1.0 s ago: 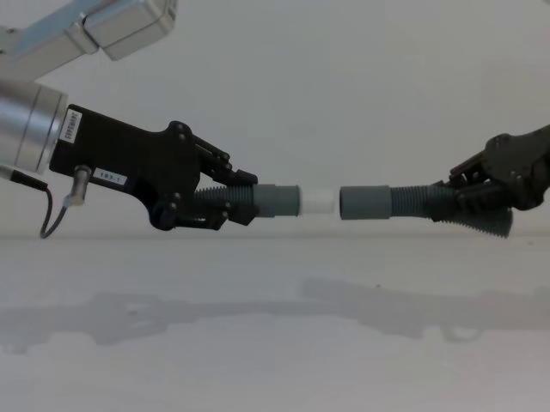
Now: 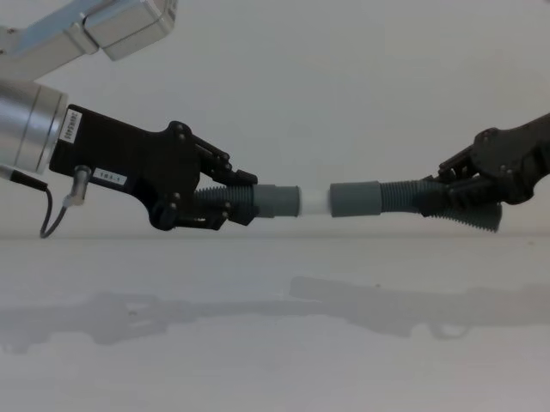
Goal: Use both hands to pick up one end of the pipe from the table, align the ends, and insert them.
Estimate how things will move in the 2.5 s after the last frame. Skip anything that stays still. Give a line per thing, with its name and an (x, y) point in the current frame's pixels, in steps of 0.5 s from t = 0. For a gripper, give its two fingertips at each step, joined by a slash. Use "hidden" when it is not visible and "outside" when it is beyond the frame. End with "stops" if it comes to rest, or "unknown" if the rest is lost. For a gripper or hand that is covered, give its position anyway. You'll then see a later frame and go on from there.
gray hose with wide cuff: (417, 202) (407, 197) (408, 194) (406, 194) (404, 195) (400, 194)
robot's right gripper: (415, 203)/(413, 195) (406, 197)/(404, 189) (407, 193)/(405, 184) (408, 193)/(406, 185) (402, 195)/(400, 187) (399, 195)/(397, 187)

